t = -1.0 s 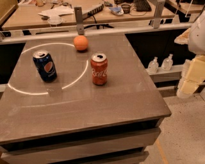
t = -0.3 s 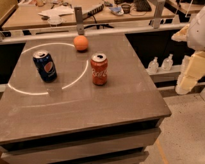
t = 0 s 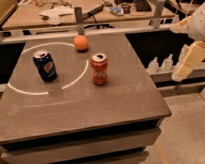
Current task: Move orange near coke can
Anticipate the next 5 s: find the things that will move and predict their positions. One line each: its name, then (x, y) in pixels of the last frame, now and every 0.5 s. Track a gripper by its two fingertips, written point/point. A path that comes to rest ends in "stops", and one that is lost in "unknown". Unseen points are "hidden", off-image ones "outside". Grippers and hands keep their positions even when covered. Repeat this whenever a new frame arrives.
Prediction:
robot gripper: (175, 78)/(171, 29) (157, 56)/(164, 17) (144, 50)/(156, 17) (135, 51)/(147, 20) (123, 54)/(136, 26) (112, 58)/(124, 33) (101, 57)/(113, 36) (91, 55)/(104, 33) (82, 53)/(95, 30) (77, 51)/(87, 33) (77, 48)/(80, 38)

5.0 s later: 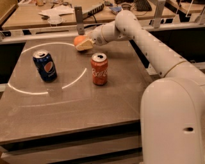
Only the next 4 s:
orange: (81, 43) (99, 36) (110, 43) (117, 58) (124, 73) (123, 75) (122, 79) stops
robot gripper: (77, 48)/(80, 38) (94, 41)/(98, 31) (105, 49)/(109, 39) (112, 64)/(116, 53) (119, 79)/(123, 67) (117, 83)/(121, 69) (117, 89)/(122, 73) (121, 93)/(134, 69) (134, 90)/(160, 59)

